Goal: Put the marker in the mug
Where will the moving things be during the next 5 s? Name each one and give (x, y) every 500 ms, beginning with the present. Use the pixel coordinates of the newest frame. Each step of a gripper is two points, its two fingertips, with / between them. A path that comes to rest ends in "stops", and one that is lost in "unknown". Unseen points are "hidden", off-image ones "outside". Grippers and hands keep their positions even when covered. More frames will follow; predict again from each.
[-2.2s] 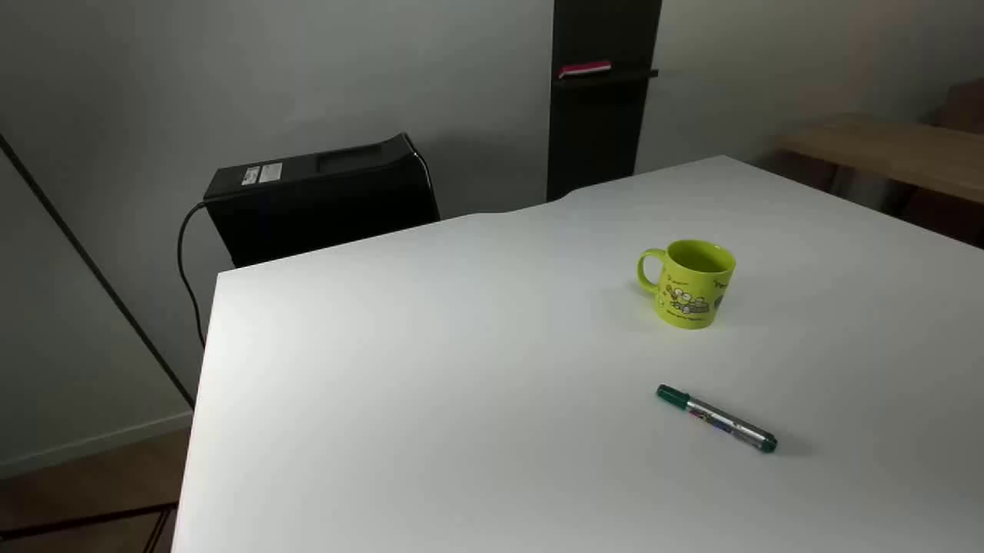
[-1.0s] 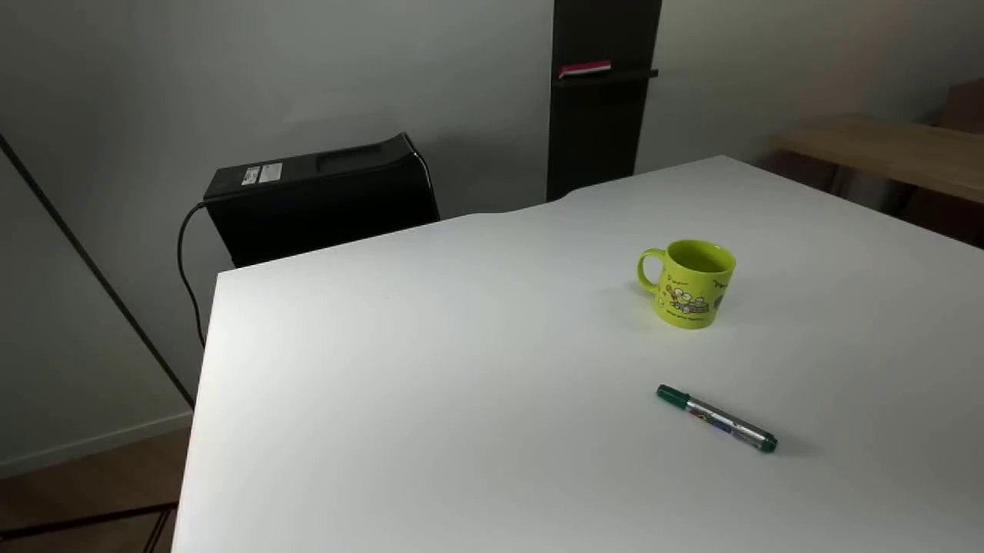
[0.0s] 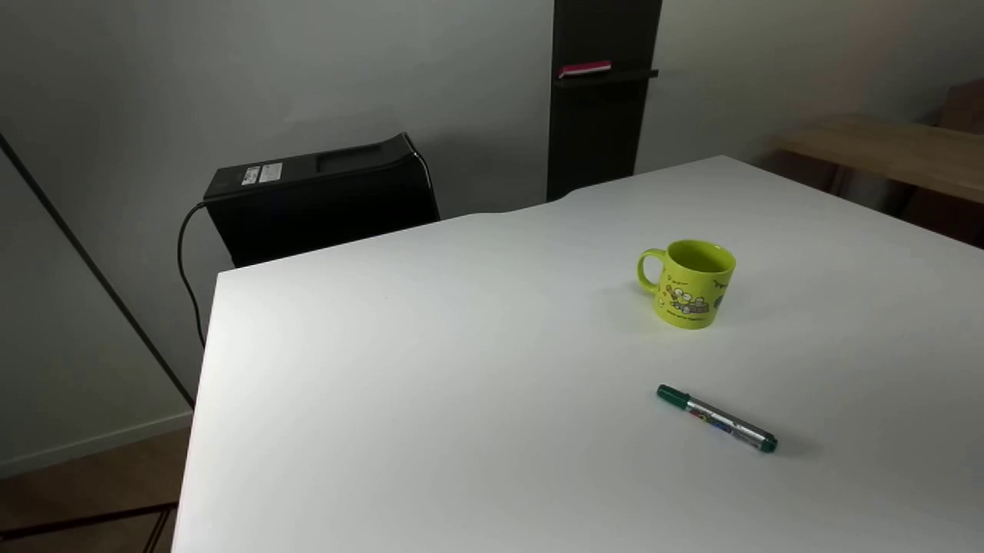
gripper: outside outside outside (939, 343)/(964, 436) (881, 382)/(877, 464) (782, 376)/(764, 446) (739, 355)/(714, 415) (752, 357)/(725, 414) (745, 360)/(717, 415) (750, 368)/(723, 425) (751, 370)/(724, 427)

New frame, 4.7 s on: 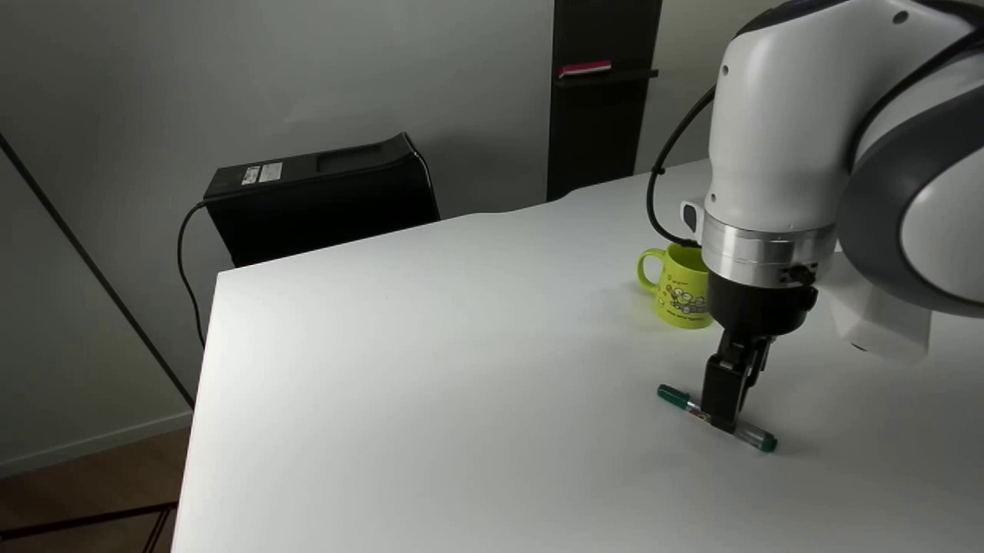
green marker: (716, 418) (716, 418) (716, 418) (716, 418) (735, 411) (745, 390) (743, 360) (739, 318) (733, 266) (737, 231) (744, 229)
gripper: (750, 368)/(723, 425) (745, 368)/(720, 427) (727, 375)/(702, 434) (732, 391)/(711, 441) (738, 409)/(729, 430) (787, 402)/(780, 419) (772, 372)/(765, 388) (749, 308)/(742, 324) (742, 240)/(734, 258) (748, 238)/(736, 253) (761, 225)/(747, 239)

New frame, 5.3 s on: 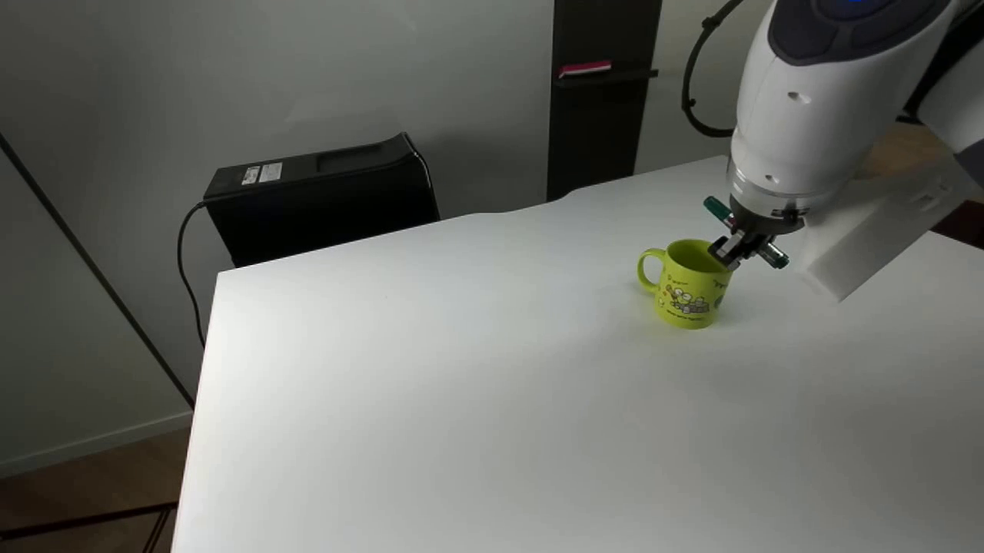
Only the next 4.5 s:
green marker: (746, 232) (724, 232) (702, 233) (681, 234) (680, 240) (674, 256) (672, 276) stops
gripper: (758, 240)/(743, 253) (729, 245)/(713, 257) (697, 227)/(682, 237) (693, 240)/(679, 250) (696, 243)/(681, 254) (714, 232)/(671, 262) (714, 211)/(659, 254) (703, 197)/(652, 249) (702, 218)/(659, 274) (708, 226)/(649, 277)

